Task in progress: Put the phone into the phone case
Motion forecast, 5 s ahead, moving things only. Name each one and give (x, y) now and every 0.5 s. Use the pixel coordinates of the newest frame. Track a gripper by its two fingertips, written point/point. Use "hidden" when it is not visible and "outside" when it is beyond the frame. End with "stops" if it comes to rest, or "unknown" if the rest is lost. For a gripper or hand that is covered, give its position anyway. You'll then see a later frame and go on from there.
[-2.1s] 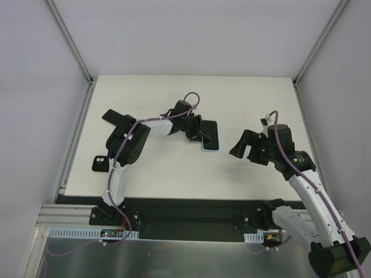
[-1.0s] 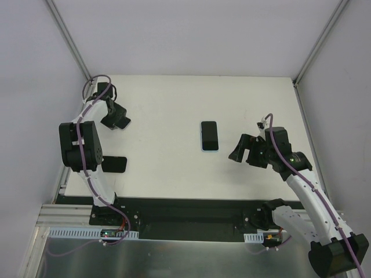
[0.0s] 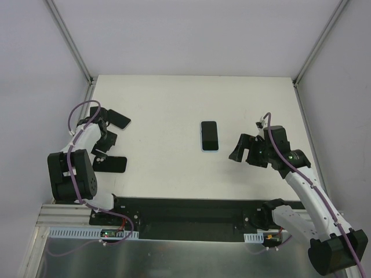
black phone: (117, 119) (117, 119) (117, 119) (117, 119) (117, 119) (117, 119) (117, 119) (117, 119) (117, 120) (133, 126) (146, 134)
black phone case: (110, 164) (110, 164) (143, 145) (154, 144) (165, 144) (170, 144) stops
robot's left gripper: (106, 157)/(113, 145) (116, 159)/(118, 156) (151, 141)/(152, 141) (176, 145)/(179, 145) (142, 129)/(161, 121) (110, 121)/(121, 106) (115, 127)/(126, 114) (116, 129)/(125, 116) (117, 131)/(125, 122) (128, 137)/(140, 131) (143, 144)/(157, 142)
robot's right gripper: (230, 157)/(247, 161) (231, 157)/(248, 161) (231, 158)/(248, 162) (231, 158)/(248, 162) (231, 158)/(249, 162) (233, 159)/(250, 163) (234, 156)/(252, 160) (234, 157)/(253, 161) (232, 157)/(250, 161) (226, 144)/(242, 149) (217, 129)/(231, 135)

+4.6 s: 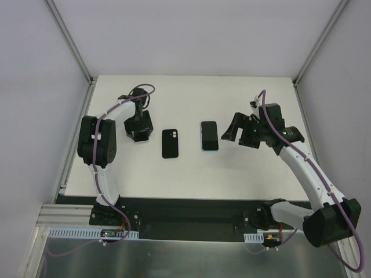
black phone: (139, 129) (149, 136) (157, 136) (161, 142) (166, 144) (167, 145) (167, 145) (177, 142) (184, 162) stops
robot's left gripper: (135, 138)/(148, 134) (144, 145)/(158, 144) (148, 141)/(162, 140) (153, 149)/(166, 149) (158, 149)/(171, 149) (159, 150)/(172, 150) (160, 150)/(172, 150) (163, 146)/(177, 147) (171, 135)/(179, 143) (181, 148)/(183, 151) (183, 149)/(183, 150)
robot's right gripper: (223, 138)/(239, 143) (214, 130)/(228, 137) (196, 131)/(207, 138) (179, 133)/(189, 142) (172, 135)/(180, 142) (173, 137)/(178, 141) (175, 138)/(175, 138) (185, 130)/(185, 130) (188, 152)/(188, 152) stops

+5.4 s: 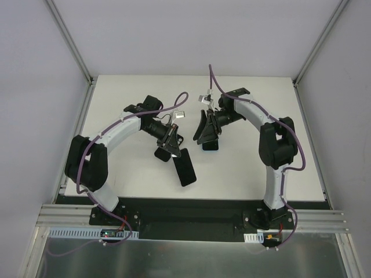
black phone: (184, 167) (166, 144) (158, 144) (156, 143) (155, 143) (158, 145) (160, 149) (163, 151) (165, 151) (162, 150) (158, 148)
black phone case: (169, 147) (169, 147) (169, 147) (169, 147) (169, 147) (169, 147) (170, 148) (173, 150) (174, 151) (172, 151) (168, 151)
robot's left gripper: (181, 154)/(182, 154) (160, 135)/(160, 135) (149, 141)/(149, 141) (147, 145)/(148, 144) (146, 144)/(147, 144) (150, 147)/(150, 147) (150, 154)/(151, 152) (155, 157)/(156, 156) (155, 156)/(156, 155) (150, 153)/(150, 152) (148, 151)/(149, 149)
robot's right gripper: (197, 143)/(194, 139) (204, 125)/(201, 121) (206, 112)/(206, 102) (205, 101)/(218, 100) (195, 122)/(197, 122) (183, 131)/(184, 131) (181, 134)/(183, 134) (180, 135)/(182, 135) (186, 138)/(187, 138) (186, 152)/(187, 152) (173, 162)/(174, 162)

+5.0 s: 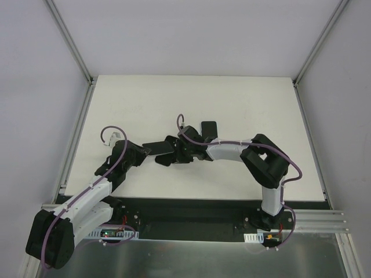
black phone: (158, 148) (155, 148) (156, 147) (158, 146) (160, 145) (163, 144) (163, 146) (157, 152) (157, 152) (158, 154) (163, 155)
black phone case: (168, 151) (165, 147) (166, 146) (166, 146) (166, 146) (166, 146) (164, 147) (157, 153) (157, 153) (158, 154) (163, 156)
robot's left gripper: (148, 151)/(149, 149) (147, 153)/(147, 152) (147, 152)/(148, 151) (148, 152)/(148, 150) (150, 151)/(150, 150) (154, 149)/(155, 148) (152, 155)/(159, 145) (144, 161)/(158, 149) (138, 147)/(146, 143) (143, 152)/(143, 151) (158, 160)/(159, 160)
robot's right gripper: (173, 162)/(174, 162) (163, 158)/(164, 159) (178, 151)/(180, 151) (184, 133)/(186, 133) (180, 137)/(180, 137) (179, 137)/(179, 137) (178, 138)/(178, 138) (178, 140)/(178, 140) (183, 144)/(183, 144) (178, 153)/(179, 153) (177, 156)/(179, 156)

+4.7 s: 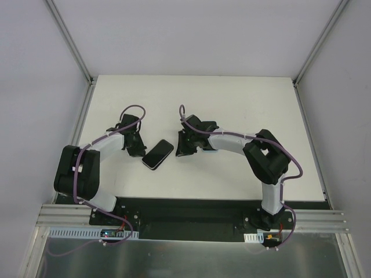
black phone: (158, 154) (165, 156) (172, 158) (173, 158) (174, 158) (174, 158) (173, 159) (172, 159) (176, 158) (177, 158) (179, 157)
black phone case: (158, 155) (165, 157) (172, 158) (173, 159) (174, 159) (174, 159) (173, 159) (172, 159) (176, 158) (177, 158) (179, 157)
robot's left gripper: (145, 155)/(146, 154) (163, 164)/(165, 163) (155, 156)/(162, 152) (159, 160)/(164, 157) (164, 157)/(165, 156) (163, 158)/(168, 155) (165, 161)/(168, 159) (167, 161)/(168, 160) (170, 160)/(171, 159) (170, 161)/(171, 160) (166, 162)/(173, 155)
robot's right gripper: (177, 155)/(178, 155) (180, 152)/(181, 152) (185, 152)/(188, 152) (183, 157)/(190, 156) (180, 163)/(189, 162) (179, 162)/(186, 161) (175, 160)/(183, 160) (174, 157)/(181, 159) (173, 154)/(179, 157) (177, 155)/(178, 156) (180, 155)/(180, 156)

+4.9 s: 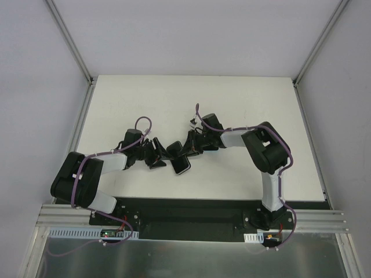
robot's left gripper: (167, 163)/(173, 157) (169, 160)/(175, 154) (175, 155)/(176, 153) (177, 156)/(177, 155) (176, 155)/(177, 154) (175, 155)/(175, 154) (174, 156)/(174, 154) (172, 159)/(172, 154) (172, 161)/(172, 158) (172, 162)/(172, 157) (171, 169)/(172, 162)
robot's right gripper: (179, 155)/(180, 156) (179, 149)/(180, 150) (178, 149)/(178, 150) (179, 153)/(181, 156) (180, 156)/(181, 161) (180, 160)/(181, 164) (179, 162)/(180, 164) (177, 161)/(178, 163) (177, 161)/(178, 166) (178, 165)/(179, 167) (177, 165)/(177, 167)

